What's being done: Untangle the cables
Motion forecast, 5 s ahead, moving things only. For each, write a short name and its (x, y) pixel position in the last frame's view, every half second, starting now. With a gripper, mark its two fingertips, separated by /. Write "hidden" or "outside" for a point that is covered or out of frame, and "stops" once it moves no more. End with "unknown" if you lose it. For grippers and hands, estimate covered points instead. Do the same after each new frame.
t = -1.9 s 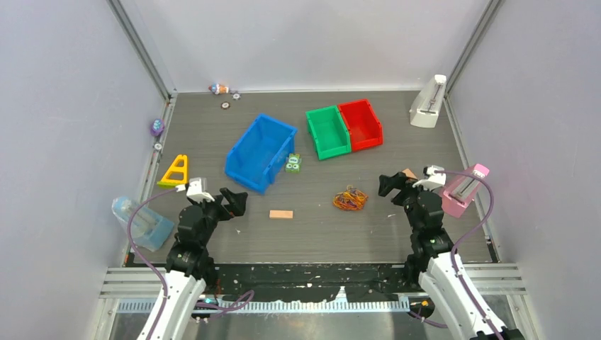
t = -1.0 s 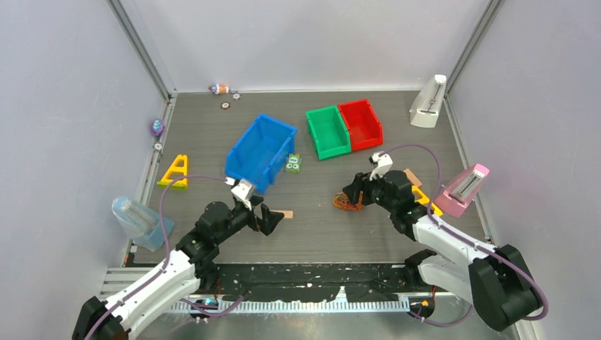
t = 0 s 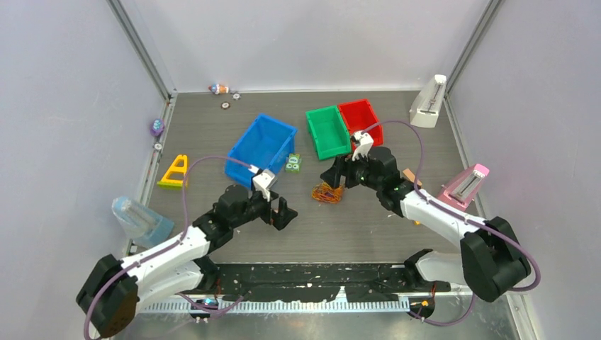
red-orange cable: (327, 193) (324, 195) (325, 195) (326, 195) (325, 197) (318, 196) (313, 187) (309, 183) (288, 178) (249, 169) (246, 154)
yellow cable: (327, 193) (324, 193) (325, 193) (326, 194) (326, 196) (329, 193) (353, 183) (379, 182) (393, 184) (395, 190) (393, 190)
orange cable: (327, 194) (325, 195) (326, 196) (327, 196) (327, 198) (330, 196) (352, 186) (377, 185) (391, 187) (394, 193) (392, 192)
purple cable: (328, 193) (325, 193) (326, 193) (327, 194) (327, 196) (330, 194) (353, 184) (378, 184) (392, 186) (395, 191) (393, 191)
purple cable: (327, 193) (324, 194) (325, 194) (326, 195) (326, 197) (330, 195) (352, 185) (377, 185) (391, 187) (394, 192) (392, 192)
robot's left gripper: (278, 196)/(297, 212) (293, 189)/(311, 203) (302, 191)/(316, 201) (307, 196)/(317, 203) (313, 199)/(315, 200) (302, 194)/(303, 195) (282, 185)/(282, 185) (258, 178)/(259, 178) (243, 173)/(243, 173) (227, 169)/(227, 169) (221, 140)/(222, 140)
robot's right gripper: (322, 176)/(338, 171) (332, 190)/(342, 187) (332, 190)/(333, 190) (331, 183)/(344, 179) (327, 188)/(330, 187) (335, 187)/(336, 187) (364, 179)/(365, 179) (400, 181)/(401, 182) (415, 186)/(416, 187) (413, 189)/(414, 190) (410, 187)/(411, 188)

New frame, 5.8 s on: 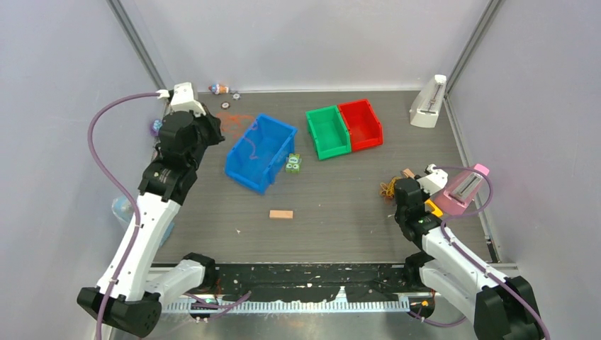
red-orange cable: (241, 131) (248, 149) (255, 168) (261, 165) stops
yellow cable: (391, 189) (372, 188) (353, 186) (339, 192) (340, 197) (342, 199) (345, 198) (345, 199) (340, 194) (333, 187) (313, 176)
orange cable: (390, 191) (372, 190) (354, 189) (340, 194) (342, 196) (344, 198) (347, 198) (347, 199) (349, 194) (352, 187) (369, 185)
purple cable: (391, 190) (373, 188) (355, 187) (341, 191) (343, 194) (346, 195) (348, 195) (348, 195) (347, 190) (346, 184) (346, 184)
purple cable: (390, 191) (372, 189) (354, 188) (341, 192) (343, 195) (346, 196) (348, 196) (348, 196) (348, 192) (347, 186) (352, 187)
robot's left gripper: (217, 119)/(218, 119) (239, 149)/(240, 148) (243, 156)/(267, 154) (287, 179)/(308, 192) (318, 185)/(334, 198) (332, 194)/(333, 195) (320, 190)/(321, 191) (320, 185)/(335, 195) (334, 196)/(337, 199) (318, 190)/(318, 190) (290, 175)/(291, 175)
robot's right gripper: (407, 186)/(409, 187) (407, 186)/(408, 187) (373, 177)/(375, 177) (342, 183)/(352, 182) (348, 181)/(356, 180) (348, 185)/(350, 185) (364, 175)/(364, 175) (353, 183)/(368, 183) (352, 192)/(358, 192) (371, 179)/(372, 179) (413, 185)/(414, 185)

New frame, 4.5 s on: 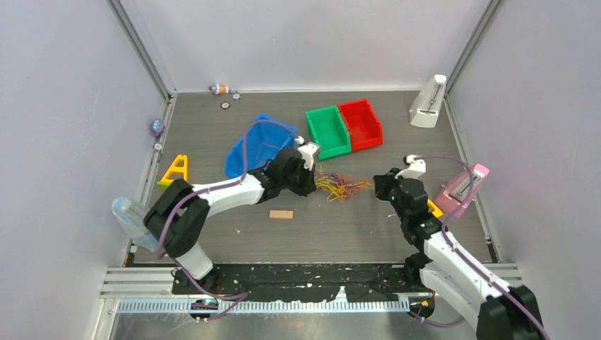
yellow cable: (332, 186) (311, 175) (320, 182) (332, 187) (331, 190) (328, 195) (327, 195) (322, 197) (320, 197) (317, 194) (310, 189)
orange cable: (352, 186) (371, 185) (364, 201) (359, 206) stops
purple cable: (346, 183) (346, 184) (344, 195) (344, 198) (343, 198) (342, 198) (341, 197) (341, 197) (340, 198) (339, 199) (336, 195)
purple cable: (347, 185) (352, 187) (353, 199) (347, 200) stops
robot's left gripper: (314, 187)/(315, 187) (289, 174)/(290, 175) (304, 181)/(305, 181) (324, 187)/(324, 188) (329, 192)/(329, 192) (326, 188)/(330, 192) (309, 187)/(320, 197) (312, 195)/(313, 196) (312, 193)/(312, 194) (308, 189)/(309, 190) (305, 186)/(305, 186)
robot's right gripper: (377, 177)/(377, 177) (415, 186)/(416, 187) (365, 181)/(388, 183) (334, 196)/(346, 187) (337, 191)/(343, 187) (337, 189)/(347, 183) (341, 187)/(353, 182) (340, 190)/(356, 184) (326, 200)/(340, 191) (321, 200)/(336, 190) (322, 197)/(323, 196)

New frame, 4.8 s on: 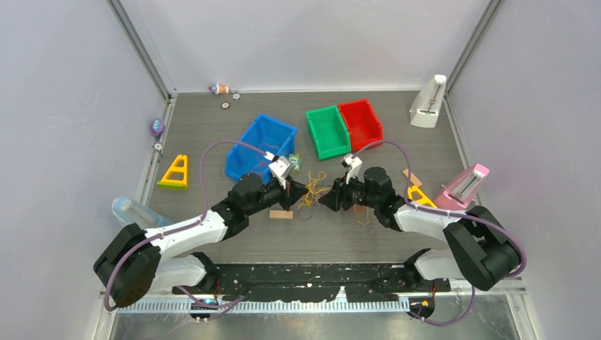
yellow cable: (314, 191) (302, 185) (294, 178) (281, 178) (313, 179) (327, 177) (329, 178) (313, 167) (315, 169) (319, 175) (278, 159)
purple cable: (338, 198) (332, 189) (357, 181) (369, 182) (357, 186) (357, 186) (357, 186) (357, 186) (357, 186) (358, 186) (362, 185)
robot's left gripper: (307, 188)/(308, 188) (291, 179)/(292, 179) (275, 171)/(275, 171) (268, 169)/(268, 169) (303, 167)/(304, 167) (316, 162)/(316, 162) (320, 165)/(320, 165) (287, 142)/(287, 142) (300, 151)/(301, 151) (327, 165)/(328, 166) (318, 154)/(318, 155)
robot's right gripper: (319, 200)/(327, 195) (339, 186)/(340, 185) (392, 180)/(393, 180) (390, 177)/(408, 185) (333, 194)/(349, 181) (325, 207)/(336, 187) (329, 199)/(329, 198) (340, 187)/(344, 183) (329, 203)/(342, 184) (326, 209)/(337, 187) (332, 198)/(332, 197)

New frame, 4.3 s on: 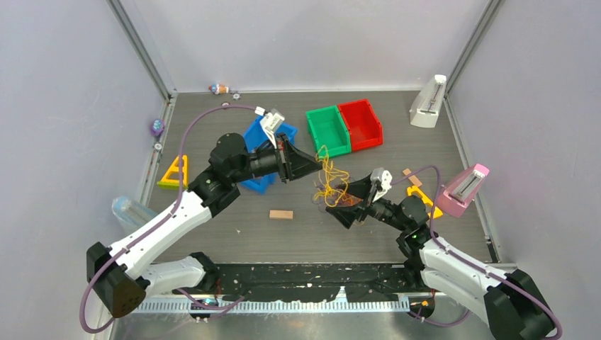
yellow cable: (332, 179) (291, 164) (250, 149) (222, 142) (234, 156) (244, 163) (253, 168) (256, 166) (259, 165) stops
purple cable: (357, 186) (360, 185) (364, 184) (369, 182) (368, 151) (364, 98) (362, 86) (356, 76) (353, 82) (360, 65) (369, 57)
purple cable: (346, 194) (348, 194) (350, 193) (353, 193) (358, 192) stops
robot's left gripper: (321, 163)/(321, 164) (330, 164)/(330, 164) (254, 131)/(254, 130) (210, 141)/(211, 140) (221, 154)/(221, 154) (231, 159)/(231, 159) (241, 163)/(242, 163) (245, 162)/(246, 162) (247, 159)/(247, 159) stops
robot's right gripper: (326, 207)/(338, 186) (330, 201)/(330, 200) (352, 182)/(352, 182) (385, 174)/(385, 174) (383, 110)/(384, 110) (375, 70)/(376, 70) (373, 58)/(374, 58) (365, 65)/(366, 65) (364, 55)/(365, 55) (382, 20)/(383, 20) outside

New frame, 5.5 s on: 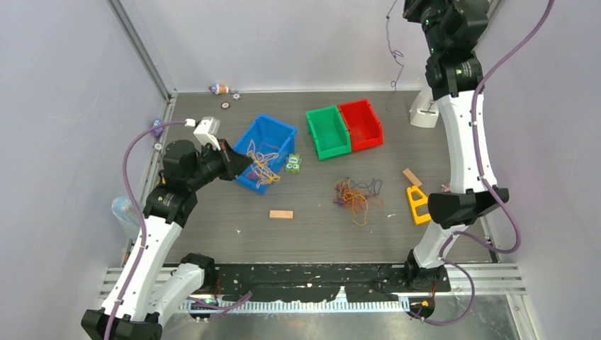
yellow cable: (264, 164) (266, 165) (266, 165) (267, 164) (268, 165) (270, 167) (271, 168) (273, 169) (285, 174) (294, 175) (298, 165)
purple cable: (394, 49) (377, 56) (372, 69) (377, 76) (372, 85) (364, 115) (361, 129) stops
robot's left gripper: (252, 159)/(252, 159) (253, 160)/(254, 160) (254, 159)/(255, 159) (255, 159)/(255, 159) (256, 160)/(257, 160) (258, 161)/(259, 161) (259, 161)/(259, 161) (261, 162)/(261, 162) (273, 167)/(273, 167) (286, 166)/(287, 166) (288, 160)/(289, 160)
robot's right gripper: outside (405, 10)/(406, 11) (392, 35)/(393, 36) (390, 35)/(391, 35) (386, 49)/(387, 50) (372, 89)/(373, 89) (360, 120)/(361, 120) (349, 122)/(363, 121) (332, 134)/(352, 126) (307, 194)/(315, 176) (307, 187)/(308, 186)

